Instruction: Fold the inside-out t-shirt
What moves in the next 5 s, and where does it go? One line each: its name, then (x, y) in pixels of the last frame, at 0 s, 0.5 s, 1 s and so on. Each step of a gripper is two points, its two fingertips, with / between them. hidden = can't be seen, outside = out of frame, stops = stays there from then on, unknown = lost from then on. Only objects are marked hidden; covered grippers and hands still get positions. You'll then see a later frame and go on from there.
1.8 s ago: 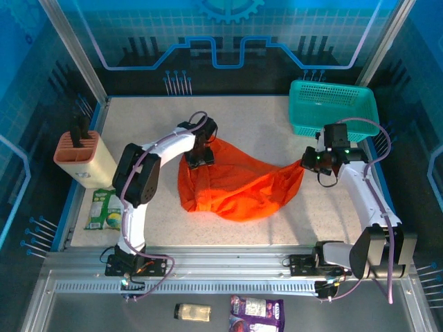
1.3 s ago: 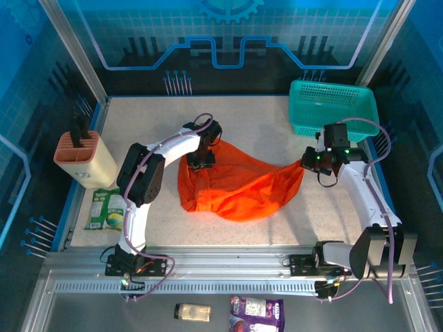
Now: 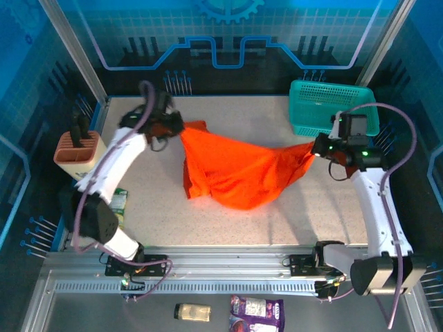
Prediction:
orange t-shirt: (238, 166) (235, 169) (233, 173) (230, 176) (231, 168) (236, 134) (239, 123) (232, 145) (226, 164) stops
robot's left gripper: (179, 128)/(179, 128) (141, 94)/(142, 94) (172, 147)/(172, 147) (177, 153)/(177, 153) (176, 150)/(177, 150) (160, 69)/(160, 69) (157, 126)/(157, 126) (160, 170)/(160, 169) stops
robot's right gripper: (317, 144)/(318, 144) (340, 135)/(341, 136) (304, 170)/(308, 172) (284, 173)/(292, 175) (276, 166)/(277, 167) (306, 88)/(307, 88) (297, 148)/(297, 148) (284, 178)/(291, 180) (268, 184)/(276, 184) (261, 180)/(272, 179) (267, 179)/(267, 179)

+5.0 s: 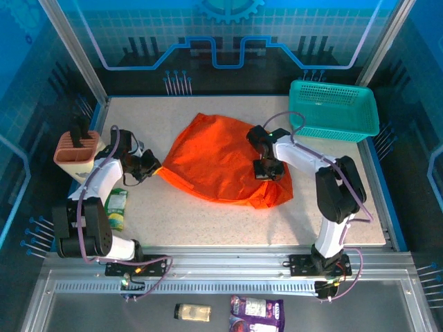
orange t-shirt: (227, 163) (227, 132) (226, 102) (233, 153) (234, 163) stops
robot's left gripper: (160, 168)/(160, 167) (157, 138)/(158, 138) (142, 67)/(142, 67) (169, 182)/(169, 182) stops
robot's right gripper: (267, 179)/(268, 179) (283, 126)/(283, 126) (317, 92)/(317, 93) (289, 175)/(296, 177) (276, 196)/(281, 197) (266, 211)/(275, 212) (258, 205)/(266, 206) (241, 220)/(254, 218) (258, 208)/(264, 208) (261, 210)/(267, 209) (257, 213)/(261, 212)

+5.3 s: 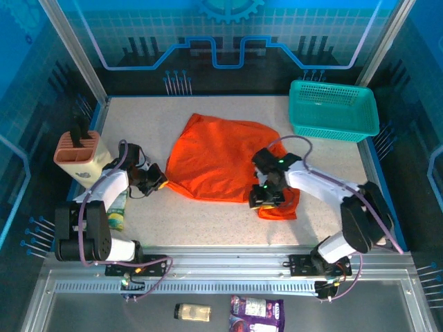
orange t-shirt: (232, 164) (233, 165) (233, 164) (232, 163) (232, 163) (254, 138) (232, 121) (227, 114) (236, 111) (241, 118) (242, 124)
robot's left gripper: (166, 182)/(166, 182) (166, 182)/(166, 182) (166, 182)/(166, 182) (166, 182)/(166, 182) (165, 177)/(166, 177) (165, 145)/(165, 144) (122, 52)/(122, 52) (137, 61)/(137, 61) (140, 73)/(140, 73) (127, 69)/(127, 68) (115, 69)/(115, 69)
robot's right gripper: (254, 207)/(264, 207) (292, 214)/(299, 217) (291, 214)/(297, 218) (291, 214)/(295, 216) (296, 192)/(297, 193) (346, 93)/(346, 93) (340, 93)/(340, 93) (357, 80)/(358, 80) (385, 70)/(386, 70) (372, 74)/(372, 74) (399, 75)/(400, 75)

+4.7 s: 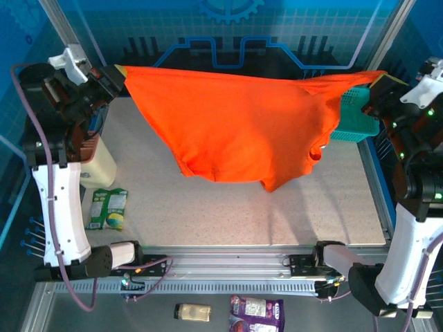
orange t-shirt: (242, 122) (242, 124) (232, 106) (228, 83) (234, 128) (226, 158) (226, 162) (226, 162) (228, 164) (229, 165) (230, 167)
robot's left gripper: (123, 70)/(123, 70) (115, 67)/(115, 67) (135, 49)/(135, 49) (120, 36)/(120, 36) (154, 183)/(154, 183) (152, 196)/(152, 195) (143, 173)/(148, 168) (163, 134)/(169, 131) (179, 119)/(186, 119) (186, 129)/(192, 132) (181, 125)/(187, 128)
robot's right gripper: (382, 75)/(383, 76) (396, 67)/(397, 67) (333, 49)/(333, 50) (338, 48)/(338, 48) (298, 181)/(298, 182) (299, 199)/(300, 199) (292, 185)/(298, 189) (250, 176)/(258, 178) (252, 189)/(261, 190) (254, 193)/(264, 194) (257, 195)/(266, 197)

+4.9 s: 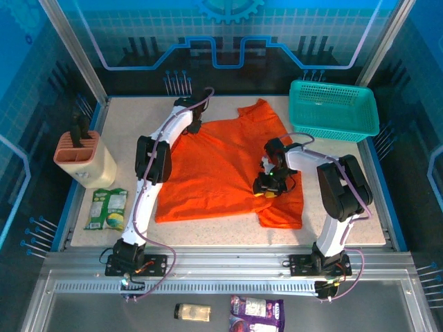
robot's left gripper: (181, 125)/(188, 129) (182, 127)/(182, 127) (179, 123)/(179, 123) (179, 128)/(181, 129) (175, 127)/(180, 128) (175, 126)/(178, 127) (175, 124)/(177, 124) (177, 128)/(179, 129) (174, 128)/(174, 128) (152, 114)/(152, 114) (155, 106)/(159, 102)
robot's right gripper: (257, 195)/(266, 197) (257, 195)/(267, 197) (248, 167)/(257, 169) (225, 125)/(231, 128) (220, 118)/(226, 121) (224, 122)/(228, 125) (224, 123)/(229, 125) (224, 123)/(229, 125) (227, 123)/(231, 126) (234, 122)/(238, 124) (232, 121)/(237, 124)

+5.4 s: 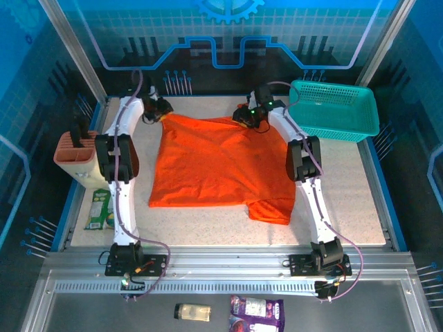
robot's left gripper: (165, 116)/(170, 112) (178, 162)/(182, 160) (178, 187)/(182, 184) (179, 182)/(183, 179) (177, 143)/(180, 141) (164, 146)/(166, 145) (158, 143)/(160, 141) (167, 135)/(170, 133) (156, 194)/(160, 191) (150, 214)/(155, 209) (152, 213)/(157, 208)
robot's right gripper: (233, 121)/(239, 124) (237, 111)/(244, 115) (241, 114)/(247, 118) (243, 113)/(248, 118) (255, 112)/(262, 115) (264, 135)/(271, 139) (267, 136)/(274, 140) (259, 131)/(268, 133) (263, 175)/(272, 177) (265, 181)/(274, 182) (267, 182)/(277, 183)

